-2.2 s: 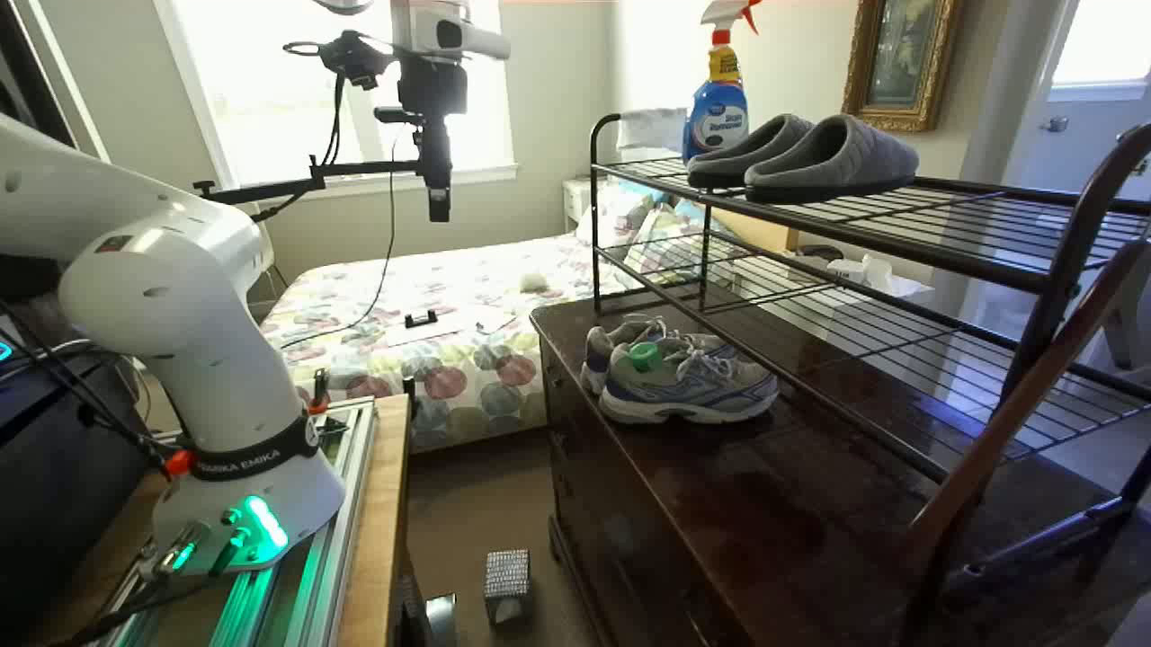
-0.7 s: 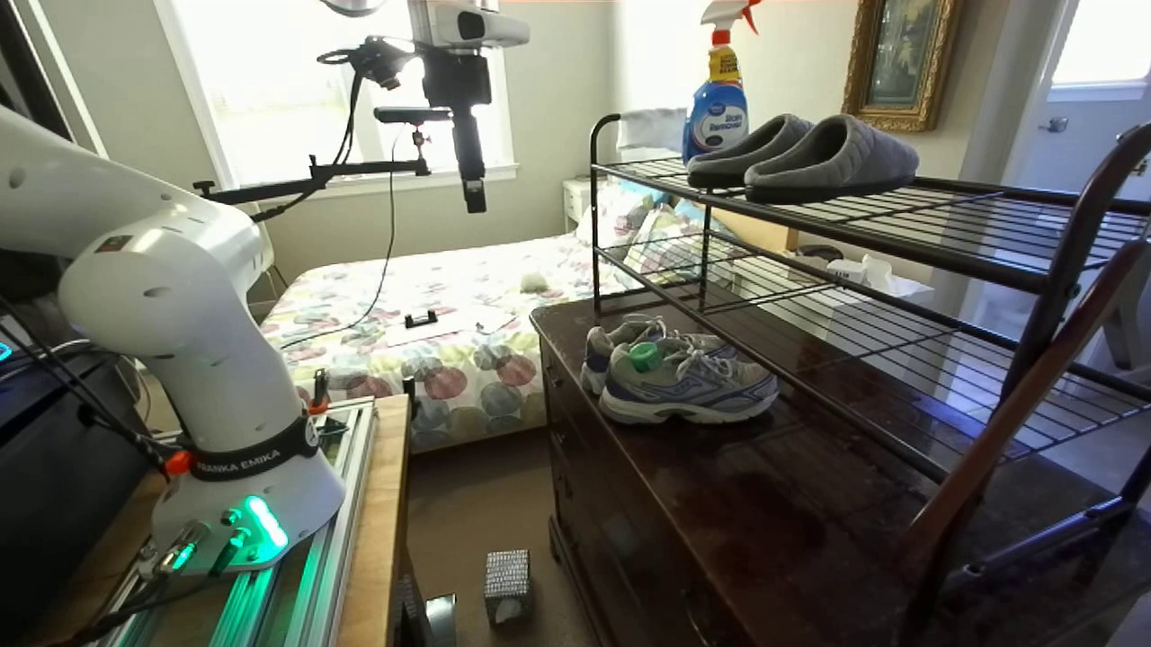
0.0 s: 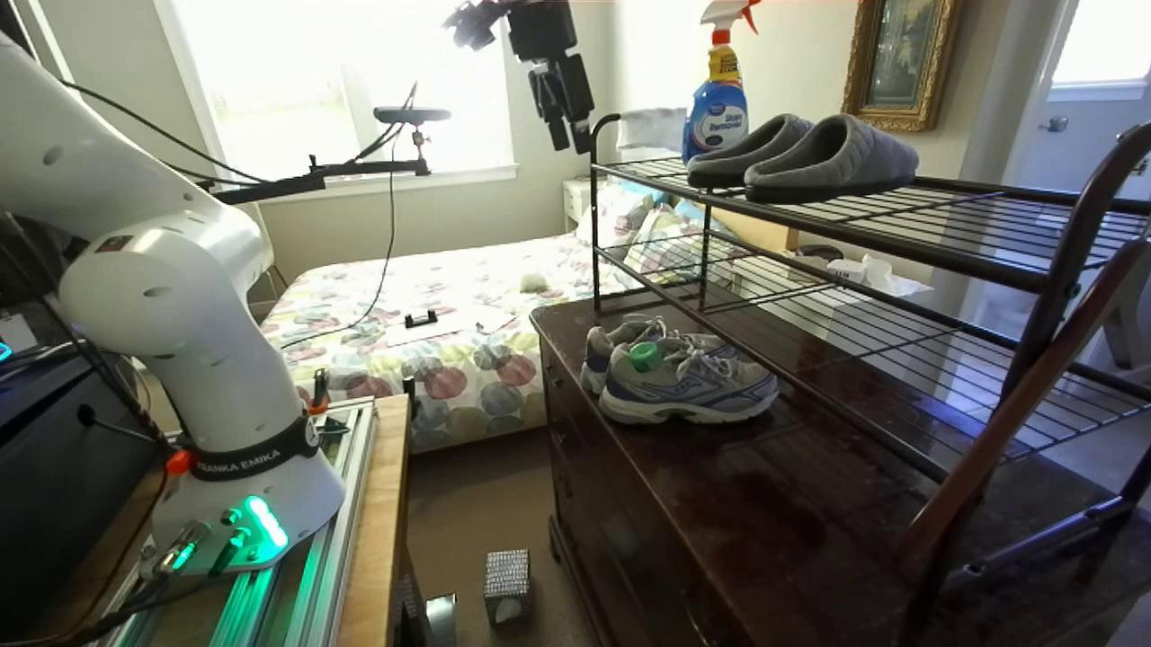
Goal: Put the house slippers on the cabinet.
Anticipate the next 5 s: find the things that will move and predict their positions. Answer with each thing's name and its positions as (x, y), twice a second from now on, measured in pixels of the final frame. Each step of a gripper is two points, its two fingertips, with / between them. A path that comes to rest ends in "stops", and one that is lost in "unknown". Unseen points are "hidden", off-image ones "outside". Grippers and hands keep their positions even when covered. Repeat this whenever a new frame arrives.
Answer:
gripper: (587, 153)/(566, 151) (668, 130)/(639, 132) (693, 129)/(664, 131) (756, 118)/(727, 126) (782, 131)/(752, 140) (801, 134)/(768, 141) (823, 133)/(779, 141) (825, 135)/(779, 143) (826, 150)/(779, 157) (836, 162)/(789, 166) (845, 164)/(809, 166)

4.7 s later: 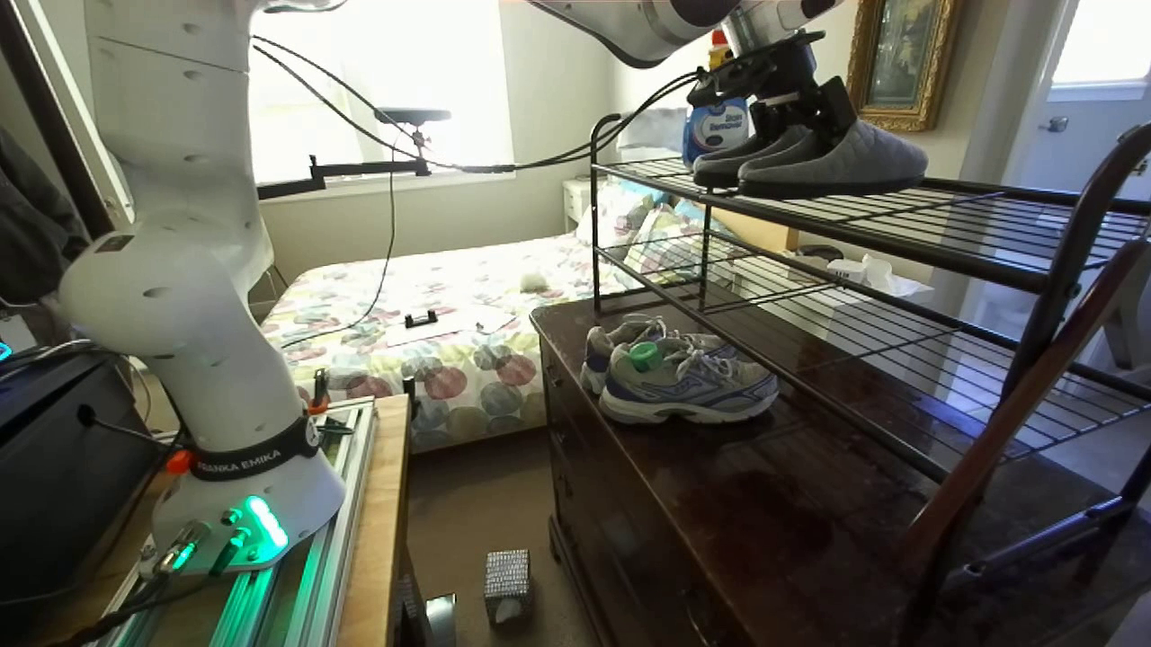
grey house slipper: (836, 164) (843, 162) (842, 156) (835, 121) (789, 128) (742, 137) (730, 147) (728, 148) (676, 182) (660, 239) (667, 304)
grey house slipper: (775, 158) (790, 156) (793, 155) (783, 123) (740, 129) (697, 137) (679, 144) (674, 146) (629, 177) (614, 221) (620, 270)
gripper: (841, 162)/(795, 166) (844, 165)/(815, 166) (831, 167)/(824, 167) (824, 137)/(819, 138) (792, 120)/(786, 121) (735, 153)/(730, 154) (719, 168)/(713, 169) (719, 170)/(713, 171) (681, 211)/(675, 212) (652, 257)/(647, 256) (666, 311)/(662, 307)

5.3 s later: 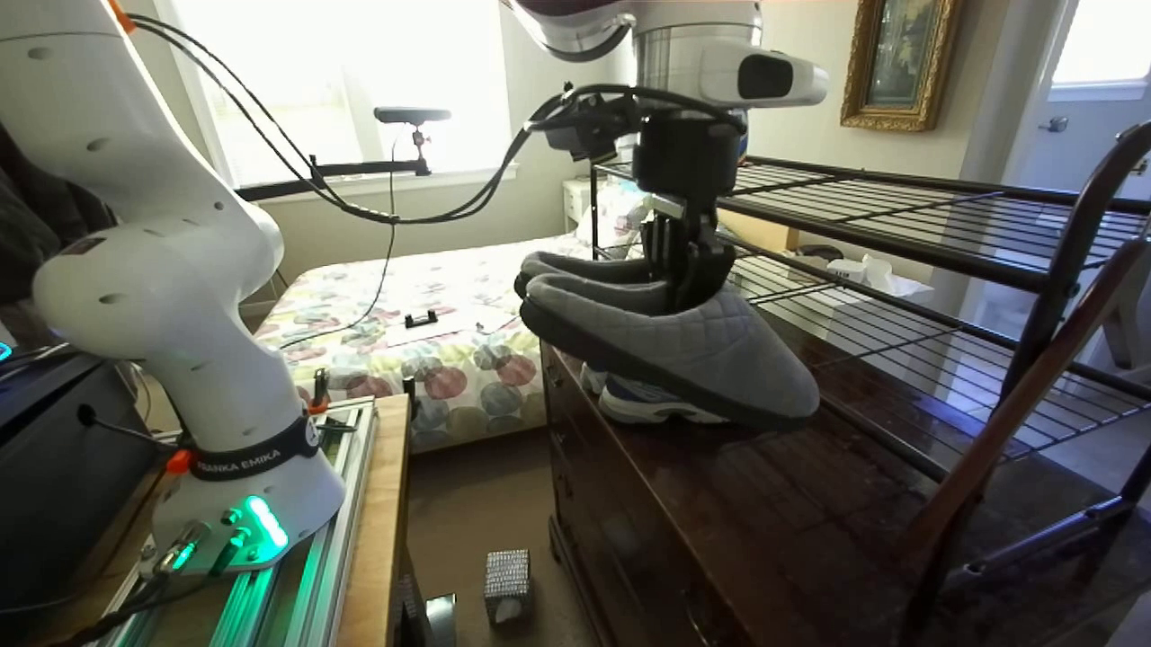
grey house slipper: (676, 352) (657, 405) (638, 457) (633, 491) (657, 486) (680, 485) (687, 483) (703, 469) (726, 458) (743, 458) (751, 459)
grey house slipper: (629, 307) (621, 351) (613, 395) (616, 424) (639, 421) (656, 419) (663, 418) (678, 409) (698, 399) (713, 399) (719, 401)
gripper: (678, 346)/(673, 342) (675, 359)/(671, 355) (643, 459)/(640, 452) (635, 473)/(633, 466) (660, 467)/(658, 460) (685, 461)/(683, 455) (684, 465)/(681, 458) (699, 453)/(696, 447) (721, 439)/(718, 433) (736, 441)/(732, 435) (744, 439)/(741, 433)

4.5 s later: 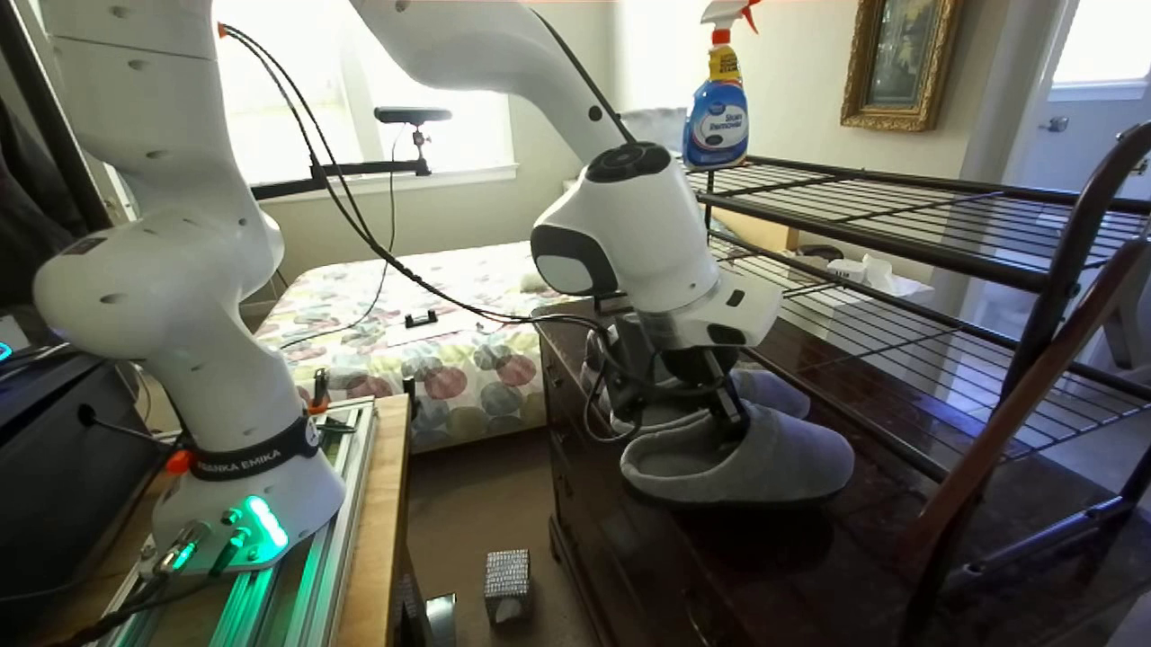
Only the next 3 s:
grey house slipper: (743, 458) (750, 459) (758, 462) (766, 480) (768, 491) (765, 496) (762, 500)
grey house slipper: (712, 399) (719, 401) (726, 405) (734, 422) (737, 431) stops
gripper: (735, 441)/(731, 435) (744, 439)/(741, 433) (749, 444)/(746, 439) (759, 461)/(755, 455) (762, 474)/(755, 461) (750, 497)/(726, 455) (705, 479)/(674, 426)

